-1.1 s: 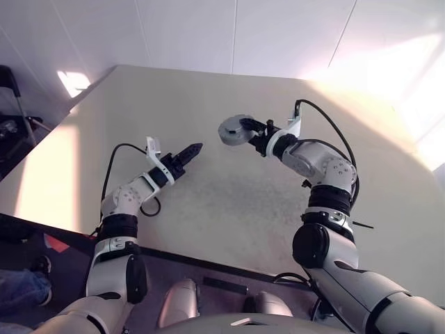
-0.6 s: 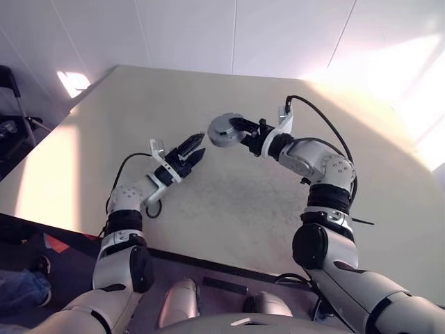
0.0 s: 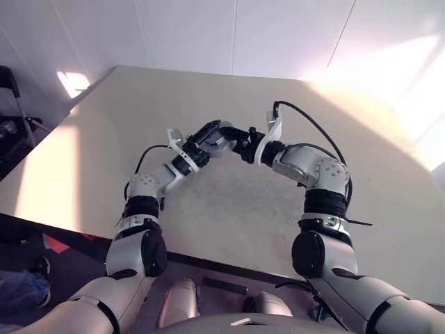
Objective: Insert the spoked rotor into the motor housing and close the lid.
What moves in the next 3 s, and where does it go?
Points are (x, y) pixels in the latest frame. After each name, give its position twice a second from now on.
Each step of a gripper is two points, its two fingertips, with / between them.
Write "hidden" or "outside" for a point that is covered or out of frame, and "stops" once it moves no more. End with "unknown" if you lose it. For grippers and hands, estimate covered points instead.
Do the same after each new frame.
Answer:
gray round motor housing: (218, 139) (219, 139) (213, 148) (145, 148) (137, 153) stops
left gripper: (220, 120)/(219, 144) (220, 126)/(217, 139) (216, 136)/(212, 148) (146, 136)/(146, 148) (122, 131)/(124, 148) (154, 134)/(161, 151) (204, 147)/(221, 161)
right gripper: (218, 129)/(220, 143) (220, 130)/(221, 143) (238, 113)/(248, 132) (241, 119)/(251, 136) (238, 125)/(249, 141) (263, 131)/(261, 145) (296, 137)/(279, 150)

